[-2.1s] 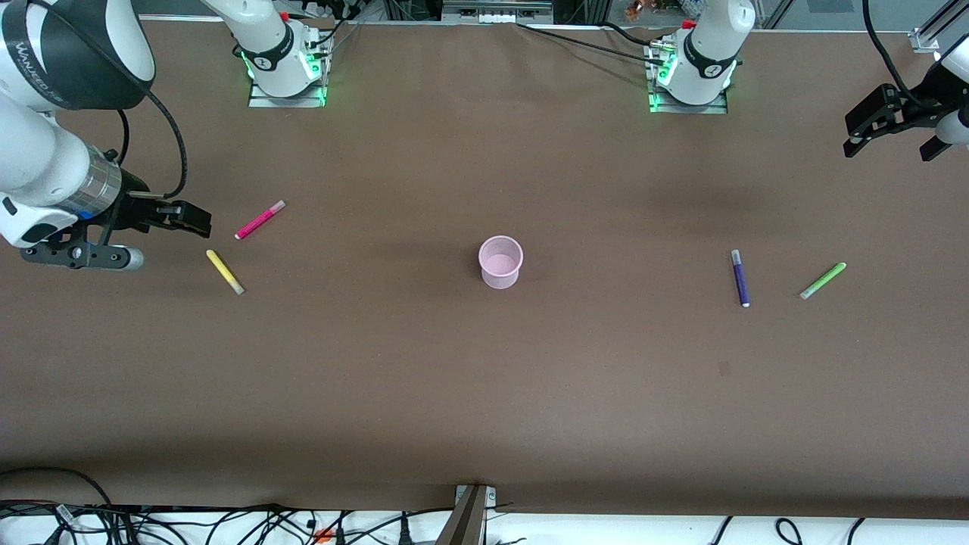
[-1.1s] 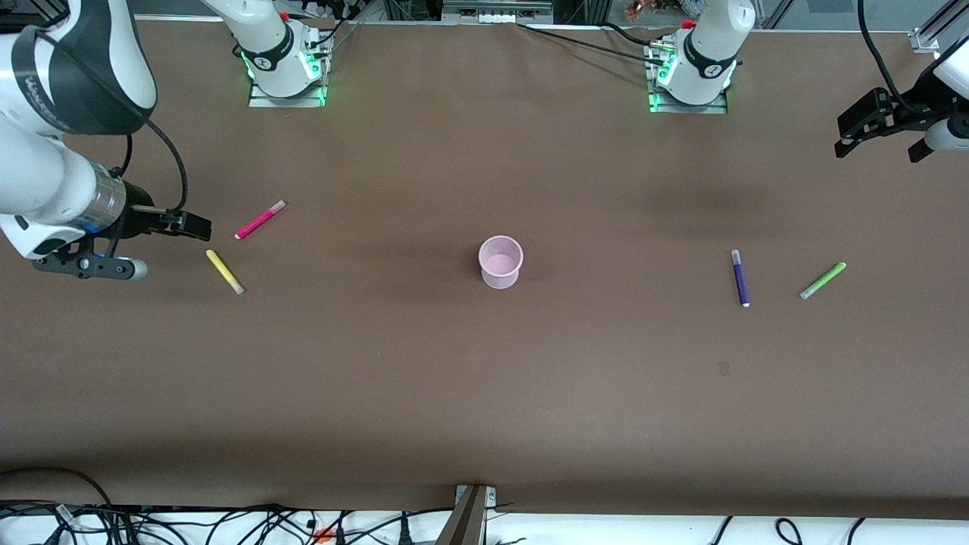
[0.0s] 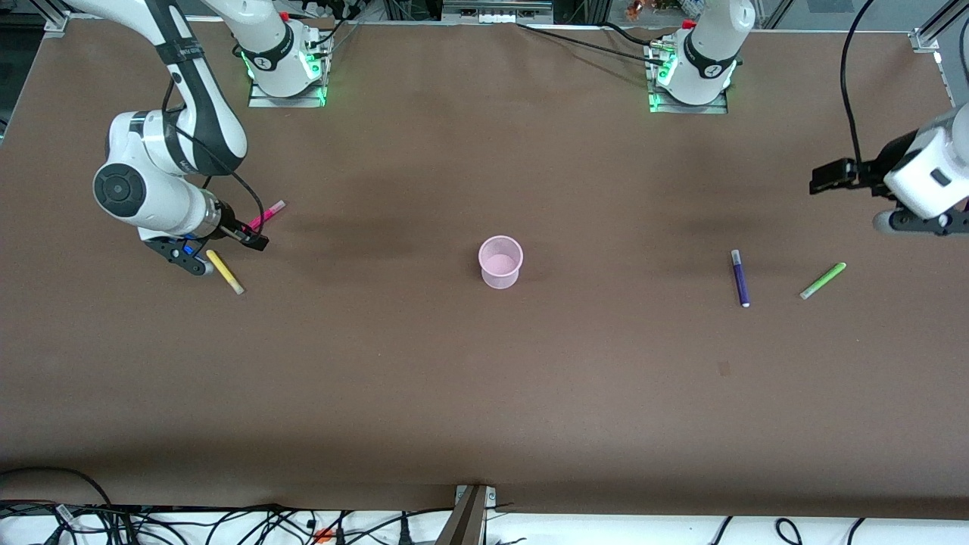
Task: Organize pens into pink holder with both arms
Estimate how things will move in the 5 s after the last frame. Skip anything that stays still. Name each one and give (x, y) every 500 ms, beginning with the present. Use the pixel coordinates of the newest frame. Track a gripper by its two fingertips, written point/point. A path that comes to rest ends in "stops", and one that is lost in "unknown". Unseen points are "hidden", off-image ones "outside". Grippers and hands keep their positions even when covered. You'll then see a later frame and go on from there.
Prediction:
pink pen: (260, 220) (260, 220) (260, 220) (260, 220) (263, 222) (266, 222) (280, 216) (319, 221) (379, 239) (435, 253) (469, 264)
blue pen: (739, 279) (739, 279) (739, 279) (739, 279) (739, 279) (743, 279) (753, 272) (776, 255) (792, 245) (783, 242) (765, 235)
robot's left gripper: (813, 189)/(870, 191) (783, 247)/(834, 249) (749, 281)/(793, 286) (733, 287)/(772, 292) (732, 292)/(758, 296) (737, 294)/(746, 296) (742, 291)/(750, 292) (770, 270)/(778, 271) (779, 262)/(787, 265) (772, 260)/(777, 265) (756, 246)/(758, 252)
robot's right gripper: (228, 219)/(262, 240) (225, 218)/(254, 242) (236, 216)/(261, 240) (240, 219)/(263, 240) (249, 225)/(261, 237) (251, 231)/(256, 235) (268, 217)/(273, 223) (304, 231)/(309, 238) (361, 243)/(365, 250) (430, 255)/(434, 262) (455, 269)/(459, 276)

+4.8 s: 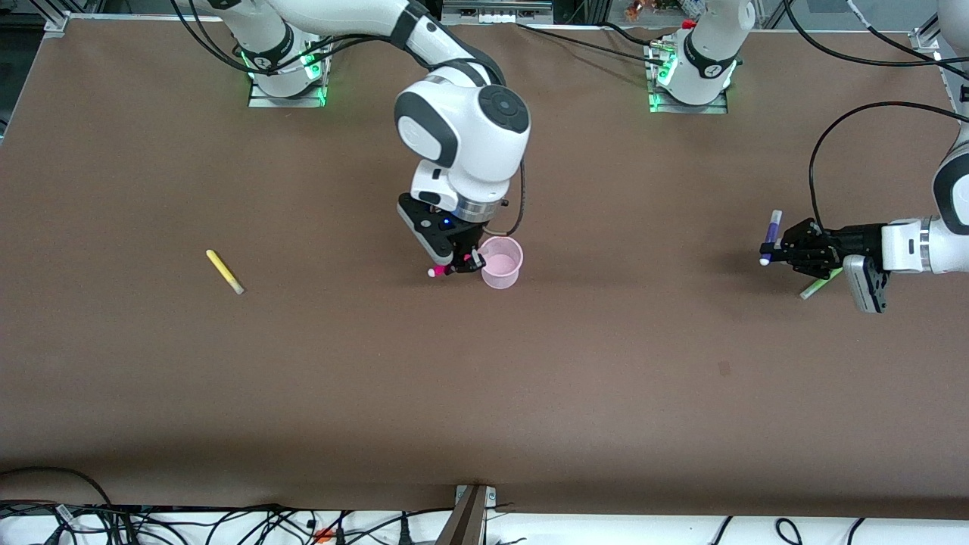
pink pen: (460, 263) (482, 265) (485, 265) (489, 263) stops
blue pen: (771, 238) (756, 230) (748, 217) (745, 202) (736, 195) (680, 221) (622, 246) (549, 250) (509, 250) (505, 253) (502, 256)
robot's left gripper: (762, 250)/(765, 256) (750, 238)/(750, 245) (747, 222)/(744, 231) (745, 203)/(741, 213) (745, 188)/(739, 198) (703, 199)/(698, 209) (617, 242)/(615, 253) (547, 247)/(547, 257) (504, 246)/(504, 256) (492, 245)/(492, 254) (496, 239)/(498, 271)
robot's right gripper: (443, 265)/(448, 272) (467, 266)/(472, 272) (473, 263)/(477, 269) (474, 261)/(480, 268) (437, 250)/(461, 278) (289, 242)/(325, 270) (153, 237)/(200, 247) (156, 242)/(200, 246) (149, 232)/(201, 237) stops

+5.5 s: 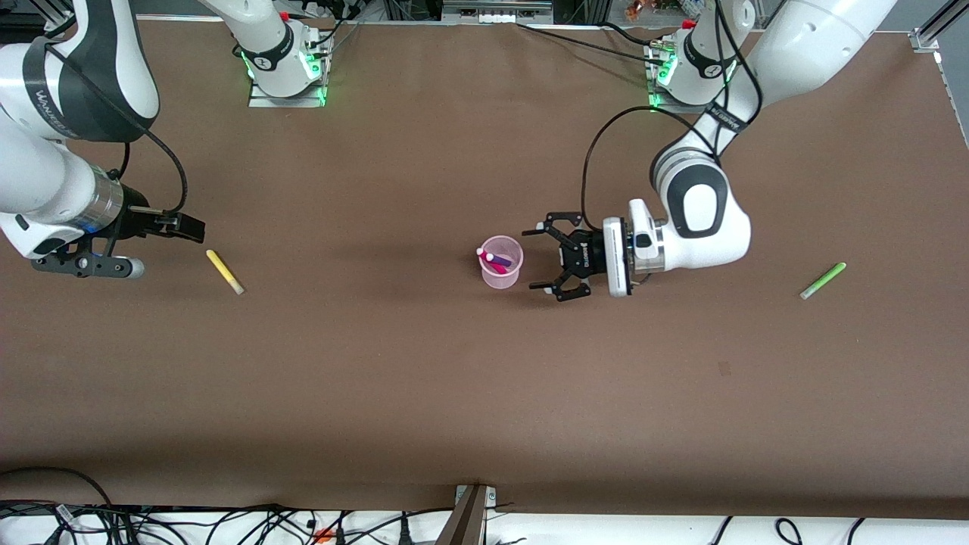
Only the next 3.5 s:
robot's left gripper: (524, 237)/(530, 286) (578, 247)/(588, 294) (666, 244)/(682, 284) (742, 219)/(776, 245) (811, 211)/(871, 220) (833, 190)/(900, 192) stops

